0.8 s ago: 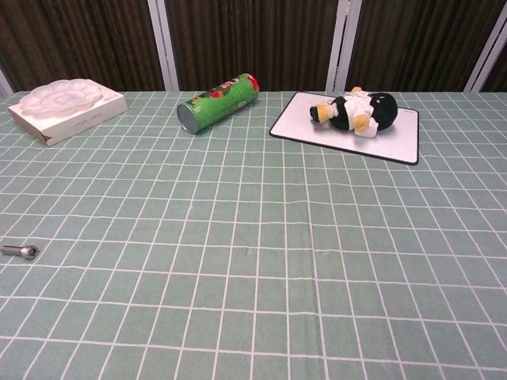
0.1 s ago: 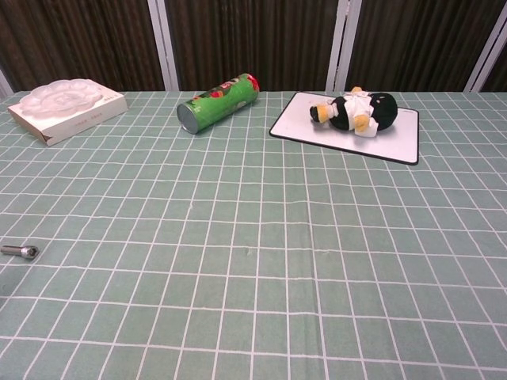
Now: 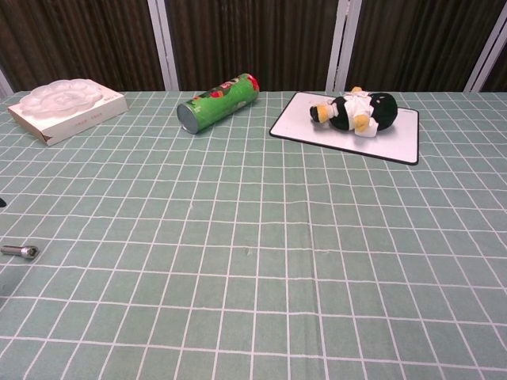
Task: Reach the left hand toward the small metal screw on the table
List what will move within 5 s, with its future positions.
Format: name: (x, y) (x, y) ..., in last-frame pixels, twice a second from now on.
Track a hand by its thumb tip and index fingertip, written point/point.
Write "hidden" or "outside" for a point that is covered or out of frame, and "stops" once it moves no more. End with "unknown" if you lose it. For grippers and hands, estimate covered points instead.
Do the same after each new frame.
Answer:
small metal screw: (21, 251) (21, 251) (21, 251) (21, 251) (21, 251) (25, 251) (27, 244) (32, 241) (37, 242) stops
left robot hand: (0, 241)/(6, 205) (0, 252)/(19, 223) (4, 254)/(21, 236) (5, 256)/(14, 246) (5, 255)/(10, 247) (8, 254)/(13, 247) (7, 244)/(12, 237) (14, 237)/(19, 229) (19, 236)/(36, 212) outside outside

